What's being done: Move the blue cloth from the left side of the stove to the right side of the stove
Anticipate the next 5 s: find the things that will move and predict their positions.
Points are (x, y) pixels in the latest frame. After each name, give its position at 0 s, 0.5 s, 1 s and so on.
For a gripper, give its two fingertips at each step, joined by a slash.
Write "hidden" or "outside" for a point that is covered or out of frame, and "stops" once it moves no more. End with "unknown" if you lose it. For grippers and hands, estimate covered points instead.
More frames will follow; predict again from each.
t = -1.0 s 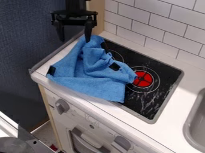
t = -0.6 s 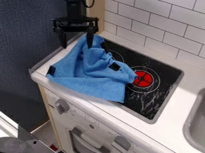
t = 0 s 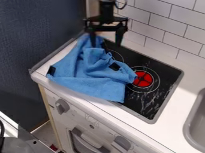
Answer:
blue cloth: (92, 71) (92, 71) (92, 71) (93, 71) (97, 70) (104, 70) (124, 72) (134, 76) (139, 80) (140, 80) (141, 79)
black robot gripper: (94, 47)/(118, 46) (107, 54)/(128, 51) (108, 62)/(124, 59) (111, 67)/(121, 65) (116, 61)/(122, 60) (124, 58)/(127, 57) (147, 67)/(151, 66) (161, 75)/(168, 73) (166, 73)/(181, 71) (162, 57)/(190, 59) (157, 45)/(186, 48)

